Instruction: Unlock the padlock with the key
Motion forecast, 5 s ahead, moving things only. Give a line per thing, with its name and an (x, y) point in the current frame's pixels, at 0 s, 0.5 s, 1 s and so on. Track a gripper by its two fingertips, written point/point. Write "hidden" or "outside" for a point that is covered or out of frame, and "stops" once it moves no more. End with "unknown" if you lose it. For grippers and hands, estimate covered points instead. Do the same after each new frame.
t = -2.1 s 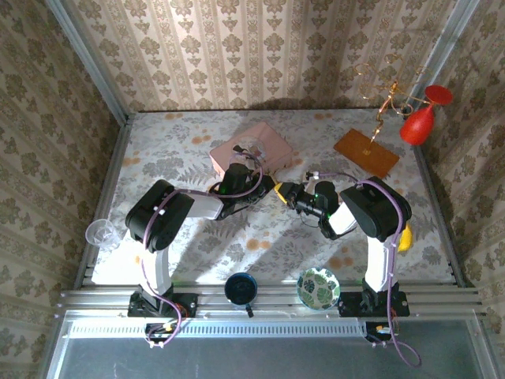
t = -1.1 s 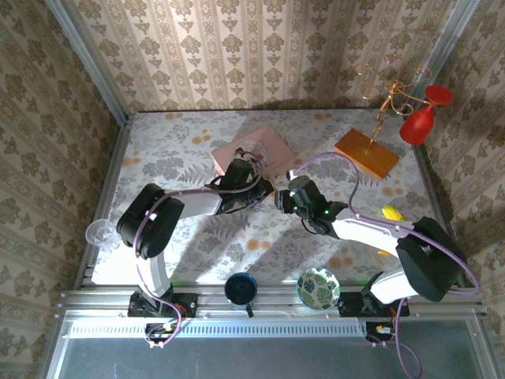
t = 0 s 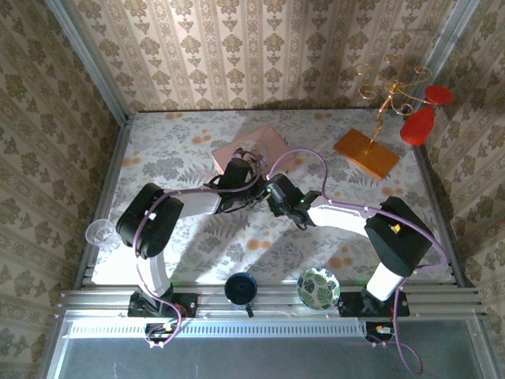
pink tin box: (254, 159) (254, 159) (254, 159) (252, 158) (248, 155) (245, 154) (249, 156) stops
robot's right gripper: (275, 200)/(282, 197) (276, 197)/(278, 196) (277, 197)/(277, 197) (277, 195)/(278, 195) (274, 192)/(274, 192) (274, 191)/(274, 191) (281, 188)/(281, 188) (282, 188)/(283, 192) (280, 189)/(283, 194) (271, 181)/(275, 184) (268, 183)/(272, 186)

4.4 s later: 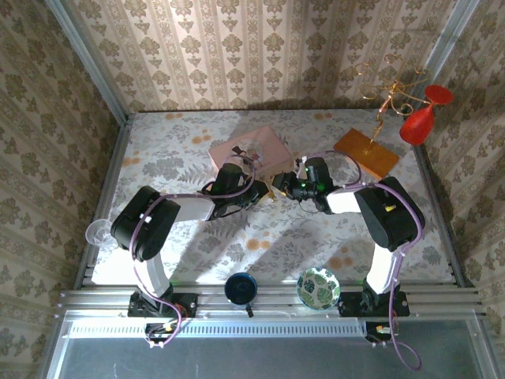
small key: (273, 197) (272, 200) (271, 202) (271, 203) (271, 203) (270, 203) (268, 203) (264, 204) (261, 201) stops
robot's left gripper: (268, 193)/(270, 191) (267, 195)/(271, 191) (253, 206)/(270, 193) (219, 182)/(243, 175) (206, 179)/(232, 174) stops

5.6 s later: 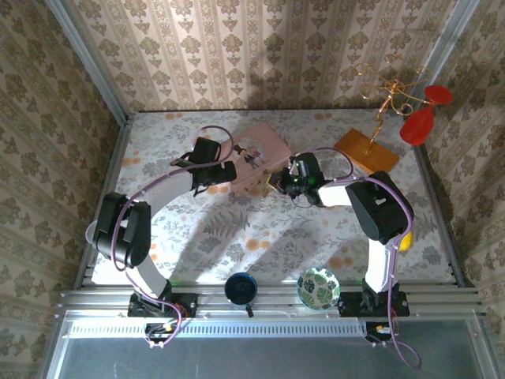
brass padlock: (265, 189) (267, 187) (268, 186) (269, 185) (270, 184) (276, 180) (281, 177) (285, 178) (285, 193) (293, 208) (308, 212)
small key: (264, 197) (264, 196) (265, 195) (265, 194) (265, 193) (270, 189) (276, 185) (280, 187) (282, 203) (290, 218) (308, 223)
robot's left gripper: (203, 178)/(229, 173) (206, 179)/(233, 176) (207, 179)/(233, 176) (207, 179)/(234, 175) (207, 178)/(234, 176) (207, 178)/(234, 176) (207, 178)/(234, 177) (201, 177)/(228, 174) (188, 181)/(214, 178) (191, 179)/(217, 175) (193, 179)/(220, 175)
robot's right gripper: (269, 181)/(269, 181) (273, 179)/(273, 179) (274, 178)/(274, 178) (275, 176)/(275, 177) (277, 176)/(277, 176) (282, 171)/(282, 171) (287, 170)/(287, 170) (290, 170)/(290, 170) (285, 187)/(285, 187) (295, 200)/(295, 200) (312, 205)/(318, 209)

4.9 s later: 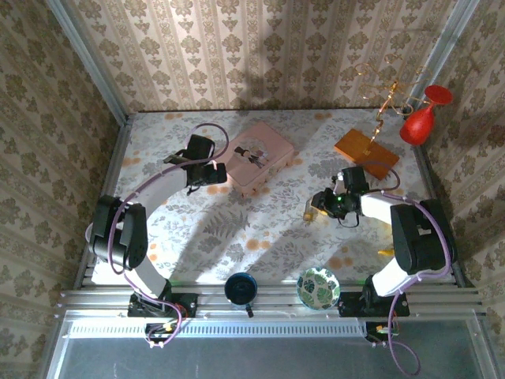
pink tin box: (256, 159) (256, 159) (256, 159) (255, 159) (251, 162) (249, 169) (256, 171) stops
robot's left gripper: (193, 179)/(219, 175) (198, 181)/(223, 173) (206, 179)/(230, 168) (211, 178)/(232, 168) (216, 171)/(234, 163) (214, 167)/(233, 160) (224, 163)/(243, 156) (196, 159)/(219, 148) (138, 191)/(169, 184) (140, 188)/(169, 184) (146, 180)/(175, 179)
robot's right gripper: (312, 205)/(317, 208) (307, 183)/(319, 187) (281, 142)/(299, 141) (278, 146)/(293, 145) (279, 152)/(291, 151) (276, 175)/(288, 174) (283, 182)/(297, 182) (290, 170)/(312, 171) (318, 177)/(349, 176) (331, 178)/(361, 176) (338, 176)/(368, 176)

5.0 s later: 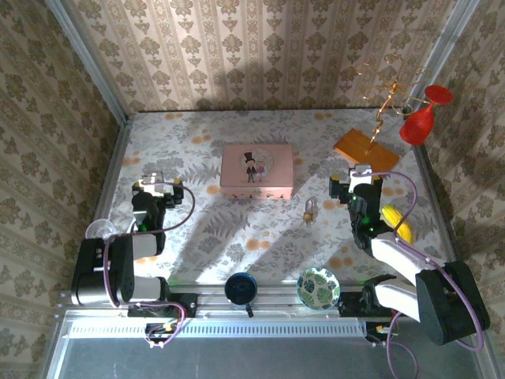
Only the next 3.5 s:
robot's left gripper: (146, 180)/(175, 179) (156, 175)/(183, 177) stops
robot's right gripper: (338, 176)/(368, 176) (343, 179)/(373, 180) (339, 180)/(368, 179) (337, 181)/(365, 180) (339, 171)/(366, 171) (332, 176)/(358, 173) (335, 176)/(361, 175) (335, 176)/(361, 175)

